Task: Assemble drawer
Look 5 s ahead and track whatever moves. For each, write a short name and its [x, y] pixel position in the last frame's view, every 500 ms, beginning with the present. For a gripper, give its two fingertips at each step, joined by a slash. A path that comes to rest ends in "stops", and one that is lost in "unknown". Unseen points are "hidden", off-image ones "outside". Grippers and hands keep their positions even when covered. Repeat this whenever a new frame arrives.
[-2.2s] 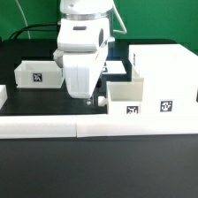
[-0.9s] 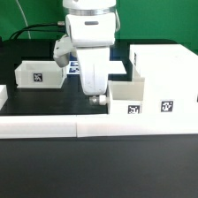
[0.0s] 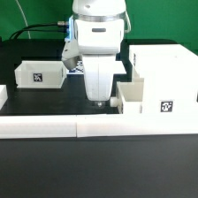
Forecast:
white bottom drawer with knob: [140, 101] [148, 101] [152, 101] stops
gripper: [99, 105]/[100, 88] [111, 105]/[108, 88] [118, 105]/[114, 88] [107, 106]/[106, 89] [86, 97]/[89, 82] [77, 83]/[85, 71] [74, 82]/[88, 72] [55, 67]/[80, 62] [54, 65]/[83, 62] [50, 60]/[78, 59] [50, 61]/[78, 60]

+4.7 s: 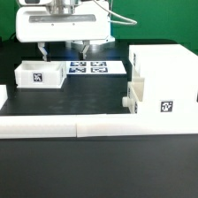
white top drawer with knob: [41, 75] [41, 75] [41, 75] [41, 75] [42, 75] [45, 75] [52, 72] [63, 66] [84, 59] [84, 62] [87, 64]
gripper: [50, 61]/[78, 60] [49, 62]/[77, 61] [55, 72]/[81, 72] [55, 76]/[81, 76] [58, 77]/[76, 76] [67, 77]/[68, 76] [67, 77]/[68, 76] [81, 68]/[82, 67] [103, 59]/[105, 59] [104, 60]/[106, 60] [99, 63]/[101, 62]

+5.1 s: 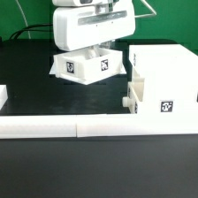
white top drawer with knob: [88, 65] [96, 67] [104, 68] [106, 69] [109, 74] [112, 80] [114, 81] [115, 81] [114, 81] [116, 81] [118, 81]
gripper: [100, 63]/[101, 63] [99, 64]/[99, 63] [94, 66]/[94, 65] [95, 66]/[94, 65] [95, 70]/[95, 69] [98, 75]/[98, 74] [100, 77]/[99, 76] [103, 77]/[103, 76] [103, 78]/[103, 77] [103, 78]/[103, 77] [107, 77]/[107, 77]

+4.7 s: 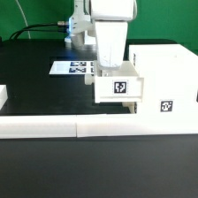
white top drawer with knob: [118, 81] [119, 81] [130, 80] [132, 80] [132, 80] [132, 80] [132, 80] [132, 80] [135, 80] [149, 80] [158, 80]
gripper: [105, 77]/[105, 77] [107, 77]/[107, 77] [113, 77]/[113, 76] [118, 77]/[118, 76] [119, 70]/[115, 61] [106, 53]/[104, 45] [96, 55]/[93, 47] [76, 75]/[74, 64] [94, 78]/[93, 66] [115, 78]/[113, 65] [115, 78]/[115, 65]

